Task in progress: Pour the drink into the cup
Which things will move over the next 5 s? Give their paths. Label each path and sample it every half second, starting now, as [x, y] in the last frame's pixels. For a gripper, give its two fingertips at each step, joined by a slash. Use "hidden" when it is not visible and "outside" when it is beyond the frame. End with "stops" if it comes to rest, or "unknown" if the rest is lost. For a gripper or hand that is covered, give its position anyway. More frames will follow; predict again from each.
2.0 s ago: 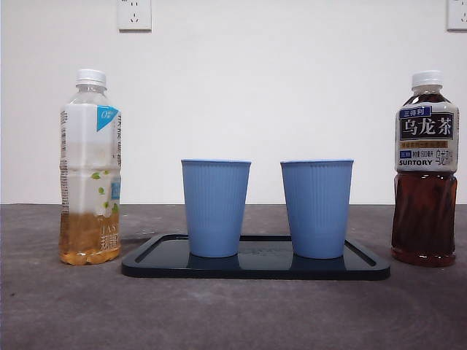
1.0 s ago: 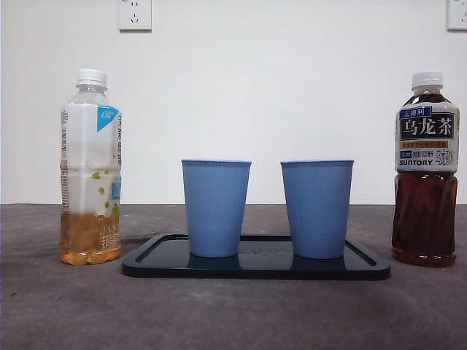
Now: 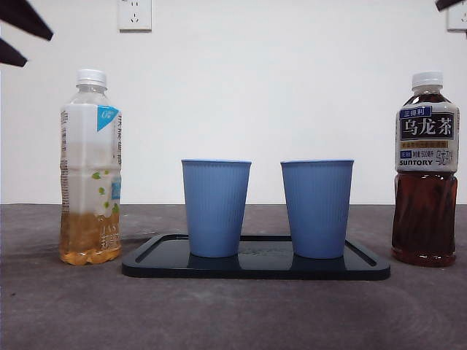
dark oolong tea bottle: [425, 170] [425, 170] [425, 170] [425, 170] [426, 170] [437, 166] [458, 149] [437, 106] [430, 125] [436, 114] [432, 121]
left gripper: [52, 37]/[26, 63] [66, 23]/[15, 74] [67, 23]/[15, 74] [69, 21]/[18, 73] [69, 21]/[18, 73] [69, 21]/[18, 73] [69, 22]/[17, 73] [59, 27]/[14, 78] [5, 39]/[0, 87] [6, 38]/[0, 87] [9, 35]/[0, 85]
right gripper: [438, 8]/[466, 35] [427, 19]/[466, 60] [409, 106]/[466, 122] [385, 139]/[451, 153] [384, 149]/[440, 160] [400, 152]/[439, 158] [417, 149]/[449, 147] [400, 124]/[422, 119] [412, 160]/[419, 146] [423, 153]/[426, 139] [422, 161]/[423, 146]

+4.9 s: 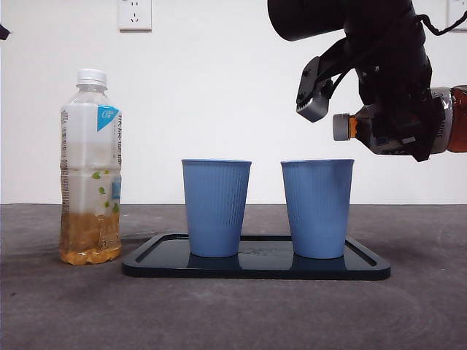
dark oolong tea bottle: [432, 120] [436, 115] [447, 94] [432, 129] [422, 156] [418, 167] [421, 169] stops
left gripper: [9, 35]/[0, 85] [9, 36]/[0, 85] [9, 39]/[0, 88] [8, 40]/[0, 88] [8, 40]/[0, 89] [8, 40]/[0, 89] [8, 40]/[0, 89] [8, 41]/[0, 89] [41, 34]/[0, 75] [91, 81]/[36, 110] [120, 124]/[66, 143]
right gripper: [422, 160]/[423, 146] [421, 150]/[427, 138] [411, 104]/[438, 103] [396, 124]/[432, 125] [386, 143]/[427, 145] [382, 153]/[425, 154] [379, 138]/[436, 142] [397, 90]/[457, 101] outside outside outside

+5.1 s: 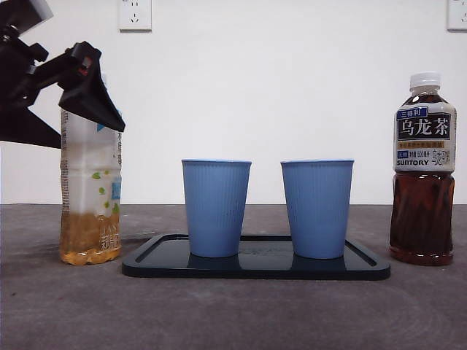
white-labelled jasmine tea bottle: [91, 169] [91, 170] [83, 136] [100, 142] [99, 141] [103, 138] [96, 136] [98, 136] [98, 125] [103, 81] [101, 123]
left gripper: [123, 129]/[69, 147] [118, 141]/[78, 147] [117, 112]/[79, 112] [142, 133]/[123, 129] [141, 151]/[133, 142] [140, 156]/[138, 146] [128, 159]/[133, 148] [127, 161]/[132, 150] [130, 144]/[131, 135] [142, 69]/[115, 62] [134, 100]/[97, 97]

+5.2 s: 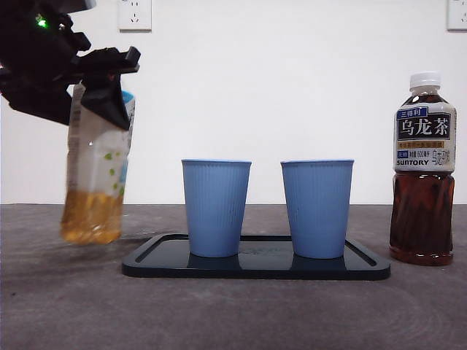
white-labelled jasmine tea bottle: [99, 152] [109, 168] stops
left gripper: [128, 128]/[89, 127] [137, 142]/[98, 142] [138, 130]/[76, 133] [112, 101]/[37, 111] outside outside outside outside outside outside outside

